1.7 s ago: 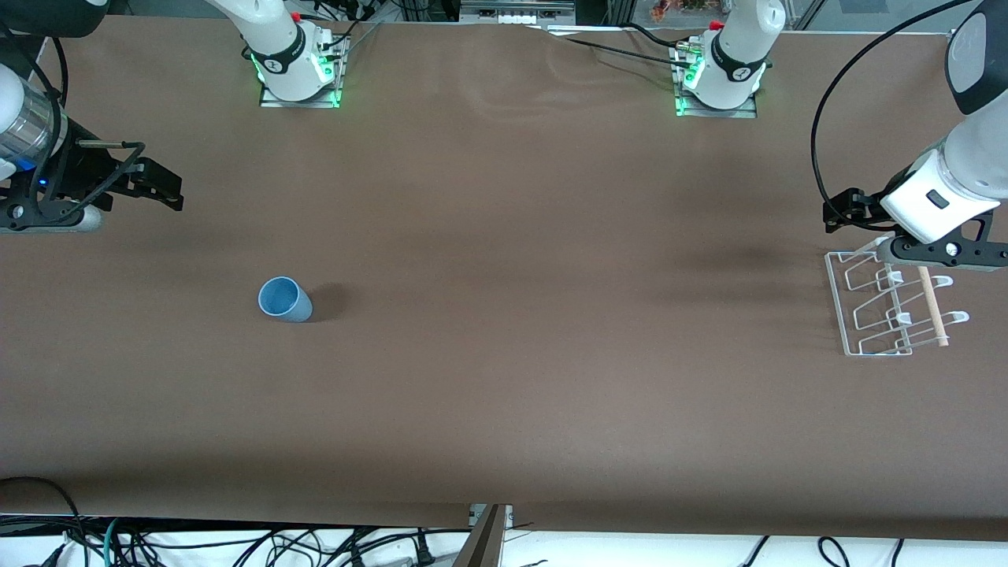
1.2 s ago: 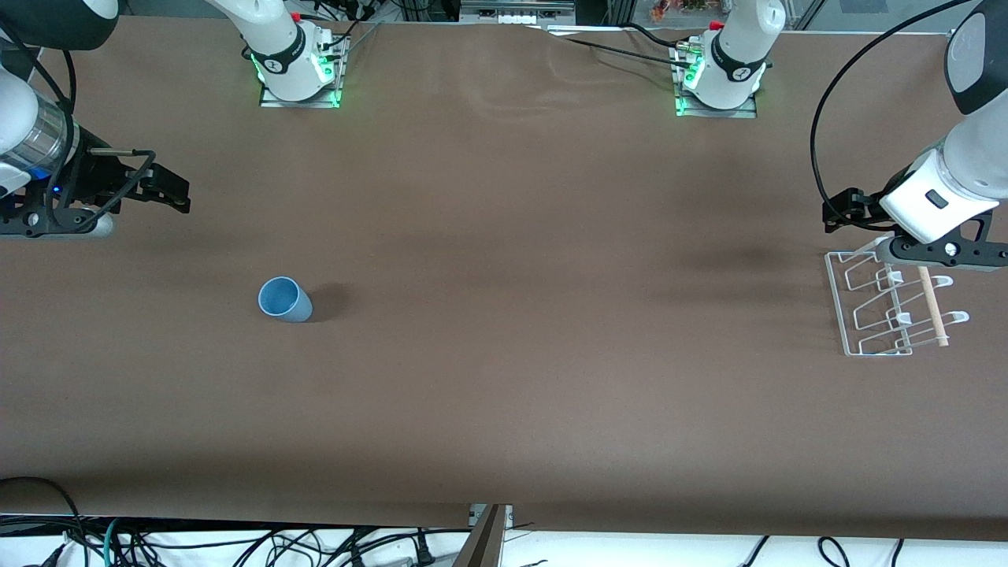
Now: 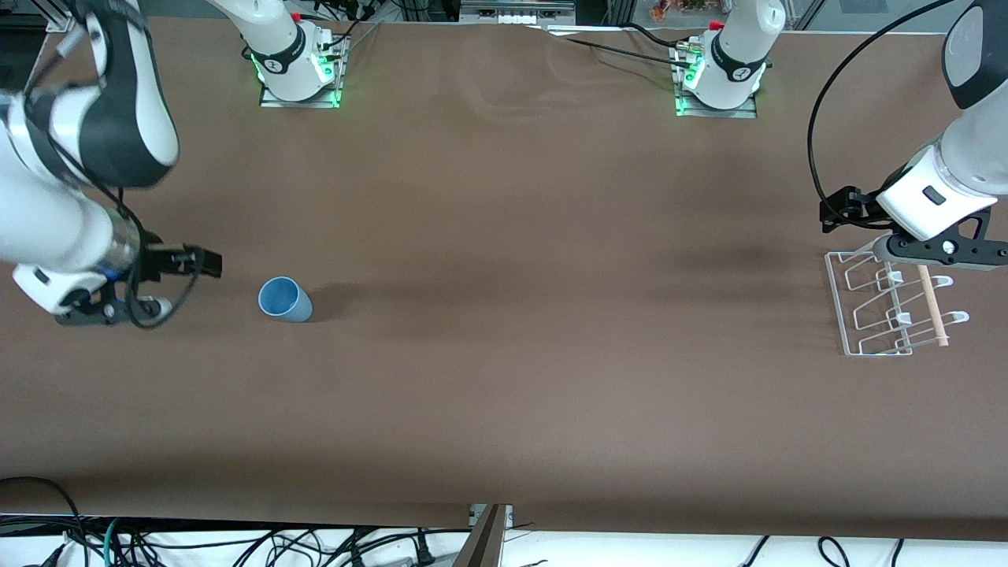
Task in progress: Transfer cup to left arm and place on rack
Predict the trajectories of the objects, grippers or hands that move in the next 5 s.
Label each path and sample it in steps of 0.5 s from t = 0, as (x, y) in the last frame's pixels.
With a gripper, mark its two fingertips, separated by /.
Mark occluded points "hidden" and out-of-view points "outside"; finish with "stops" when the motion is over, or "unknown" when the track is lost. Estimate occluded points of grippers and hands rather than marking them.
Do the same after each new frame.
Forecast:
blue plastic cup: (285, 299) (285, 299) (286, 299) (297, 299) (308, 299) (320, 299) (424, 299) (513, 279) (573, 256) (598, 240) (604, 235)
robot's left gripper: (826, 226)/(890, 232) (827, 227)/(891, 233) (828, 229)/(892, 235) (829, 229)/(893, 235) (830, 230)/(894, 235) (827, 229)/(891, 234) (827, 227)/(890, 233) (827, 226)/(890, 232) (788, 223)/(844, 232) (735, 207)/(778, 239) (701, 215)/(726, 266)
robot's right gripper: (159, 275)/(215, 272) (203, 303)/(252, 298) (221, 304)/(266, 295) (238, 305)/(274, 298) (262, 302)/(270, 300) (297, 299)/(299, 299) (400, 292)/(403, 293) (515, 262)/(517, 264) (561, 236)/(563, 239) (588, 222)/(590, 224) (596, 213)/(597, 215)

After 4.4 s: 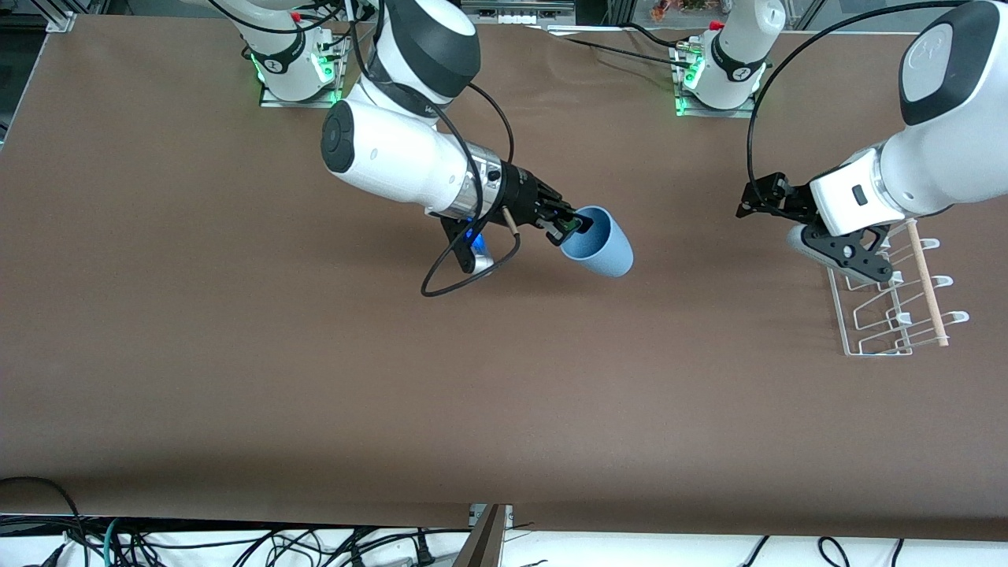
blue plastic cup: (597, 241) (602, 237) (612, 225) (622, 213) (619, 216) (619, 214) (620, 212) (630, 211) (671, 213) (709, 219) hidden
robot's left gripper: (740, 211)/(788, 237) (707, 207)/(735, 254) (682, 219)/(697, 278) (658, 192)/(657, 254) (639, 182)/(635, 243) (608, 192)/(606, 249) (608, 195)/(606, 244) (612, 191)/(609, 239) (669, 193)/(666, 238) (740, 205)/(744, 247) (844, 222)/(857, 263)
robot's right gripper: (586, 224)/(588, 226) (591, 219)/(592, 221) (611, 194)/(613, 196) (610, 196)/(612, 198) (609, 197)/(610, 200) (607, 200)/(609, 202) (608, 193)/(615, 203) (592, 189)/(613, 221) (476, 226)/(497, 272) (304, 218)/(328, 261) (169, 220)/(203, 251)

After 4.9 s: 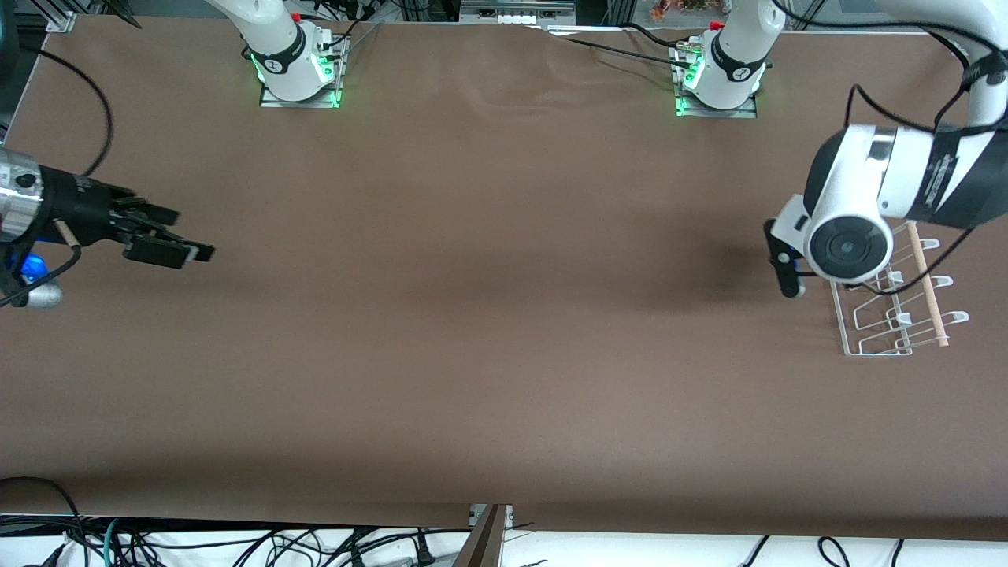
blue plastic cup: hidden hidden (942, 248) (928, 245) (929, 249) (931, 254) (910, 263) (865, 285) hidden hidden (865, 285)
robot's left gripper: (831, 220)/(843, 260) (921, 240)/(946, 277) (924, 238)/(949, 272) (924, 237)/(945, 269) (919, 240)/(941, 271) (925, 245)/(945, 276) (920, 243)/(943, 279) (920, 245)/(947, 281) (908, 245)/(957, 273) (845, 236)/(900, 248) (834, 250)/(894, 261)
robot's right gripper: (181, 220)/(213, 253) (122, 192)/(173, 206) (122, 173)/(179, 171) (123, 171)/(183, 168) (135, 179)/(195, 174) (130, 181)/(191, 176) (121, 182)/(184, 177) stops

